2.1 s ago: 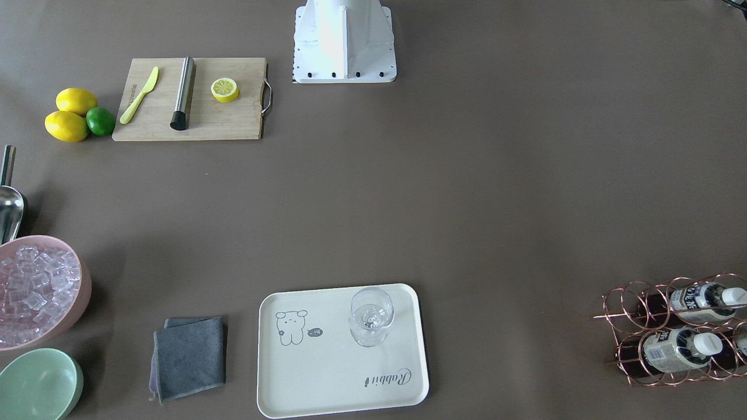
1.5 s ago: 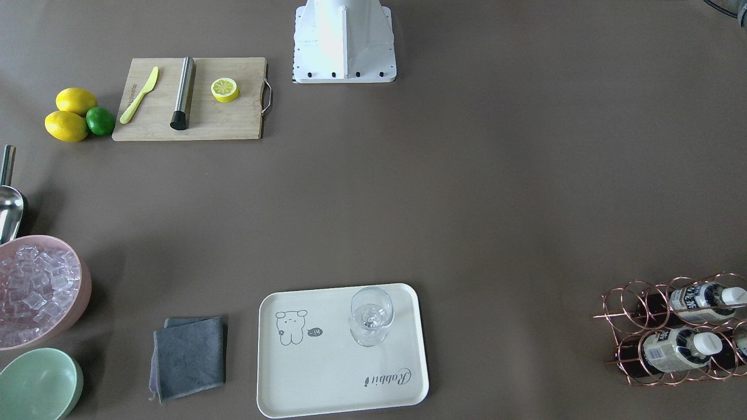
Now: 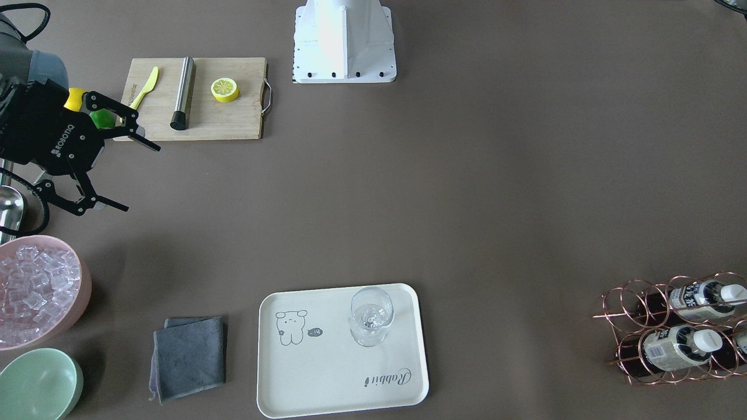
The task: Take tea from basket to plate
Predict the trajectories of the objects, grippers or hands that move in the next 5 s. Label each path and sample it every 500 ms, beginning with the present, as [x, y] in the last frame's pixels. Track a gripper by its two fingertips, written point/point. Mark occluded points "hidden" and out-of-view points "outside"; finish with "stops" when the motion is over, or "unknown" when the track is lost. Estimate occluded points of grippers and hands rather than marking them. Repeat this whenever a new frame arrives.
copper wire basket: [683, 330] [651, 264] [619, 198] [572, 166] [523, 138] [469, 144] [424, 149] [392, 141] [368, 138] [357, 136] [362, 130]
tea bottle with white cap: [669, 349] [626, 283] [583, 217] [537, 189] [491, 166] [436, 164] [388, 163] [353, 156] [328, 153] [316, 153] [319, 149]
tea bottle with white cap: [693, 302] [658, 236] [623, 170] [574, 138] [523, 111] [470, 116] [425, 122] [392, 119] [368, 118] [357, 117] [360, 113]
tea bottle with white cap: [742, 346] [710, 283] [678, 220] [632, 183] [584, 149] [528, 157] [479, 166] [443, 160] [418, 158] [406, 157] [407, 151]
robot's left gripper: outside outside [743, 144]/outside [634, 108]/[641, 120] [582, 76]/[589, 87] [514, 63]/[519, 74] [463, 55]/[465, 66] [417, 51]/[418, 61] [391, 59]/[392, 69] [373, 64]/[374, 74] [361, 69]/[362, 79]
robot's right gripper: [159, 152]/[130, 206] [181, 144]/[154, 200] [185, 140]/[158, 196] [188, 140]/[163, 196] [190, 140]/[165, 196] [190, 140]/[165, 196] [190, 140]/[165, 195] [189, 136]/[163, 192] [187, 138]/[161, 192] [185, 140]/[159, 195] [184, 144]/[156, 198]

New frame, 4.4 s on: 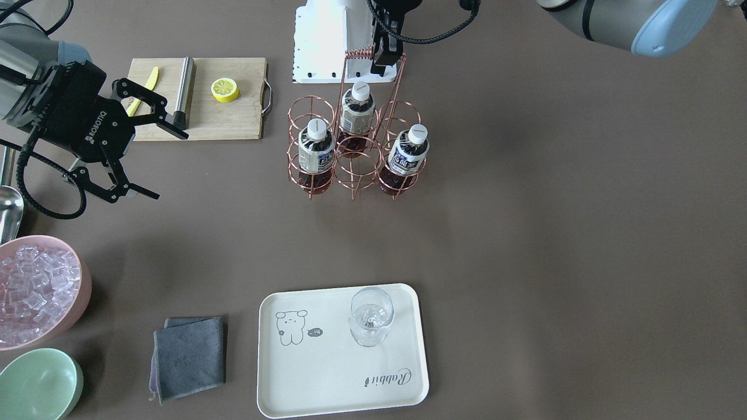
copper wire basket: [356, 138] [361, 132] [366, 126] [368, 128] [368, 134] stops
tea bottle with white cap: [315, 154] [319, 150] [322, 146] [324, 148] [326, 154] stops
robot's left gripper: [377, 62]/[378, 73] [363, 67]/[363, 77] [360, 68]/[360, 78] [363, 65]/[364, 75] [365, 78]/[365, 88] [365, 79]/[365, 89] [368, 78]/[368, 88] [371, 77]/[371, 87] stops
robot's right gripper: [186, 140]/[159, 194] [184, 143]/[157, 197] [183, 146]/[155, 200] [191, 146]/[165, 198] [275, 113]/[258, 163] [320, 96]/[306, 144] [324, 97]/[312, 142] [327, 111]/[313, 153] [335, 115]/[322, 153] [336, 122]/[326, 150] [334, 129]/[329, 145]

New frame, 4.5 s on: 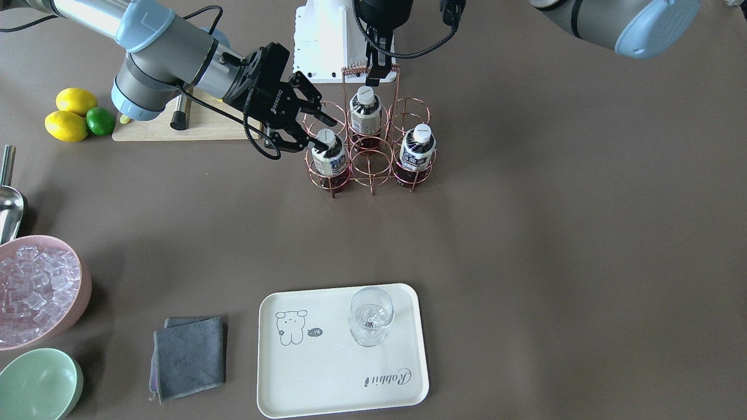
copper wire basket: [370, 138] [367, 139] [364, 141] [361, 142] [357, 142] [363, 144] [373, 146] [390, 153] [411, 163] [433, 172] [501, 202]
tea bottle with white cap: [330, 157] [326, 156] [322, 154] [310, 147] [293, 137] [274, 170] [254, 216] [259, 254] [276, 288] [294, 321] [299, 332]
tea bottle with white cap: [365, 118] [363, 119] [361, 121] [358, 123] [355, 124] [361, 126] [370, 128] [388, 134] [410, 143] [433, 152] [503, 179]
tea bottle with white cap: [416, 154] [413, 157] [410, 160] [407, 161] [403, 162] [412, 163] [423, 163] [443, 171] [466, 184] [490, 196] [558, 227]
robot's left gripper: [373, 75]/[374, 85] [374, 75]/[374, 85] [375, 74]/[375, 84] [376, 75]/[376, 85] [376, 72]/[377, 83] [378, 69]/[379, 79] [388, 71]/[390, 81] [409, 78]/[412, 88] [425, 81]/[427, 91] [466, 99]/[468, 110] [567, 125]/[571, 136]
robot's right gripper: [336, 122]/[326, 150] [334, 129]/[329, 145] [331, 127]/[326, 143] [325, 118]/[319, 134] [300, 101]/[292, 119] [269, 93]/[258, 114] [248, 157]/[233, 177] [246, 271]/[229, 292] [277, 309]/[262, 328] [303, 307]/[289, 324] [301, 308]/[287, 326]

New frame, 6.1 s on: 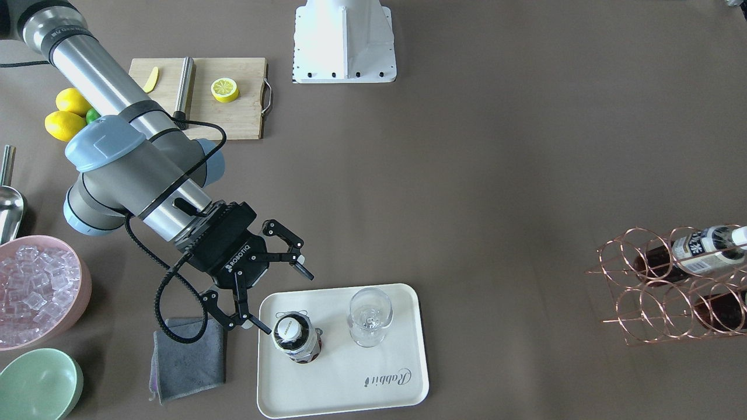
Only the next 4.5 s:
copper wire basket: [683, 284] [700, 299] [718, 314] stops
tea bottle with white cap: [691, 254] [712, 271] [733, 287] [738, 292] [738, 291] [736, 287] stops
robot's right gripper: [310, 281]/[271, 330] [285, 256]/[249, 310] [205, 237]/[171, 288] [117, 232]/[77, 274] [52, 168]/[15, 198] outside outside outside outside outside

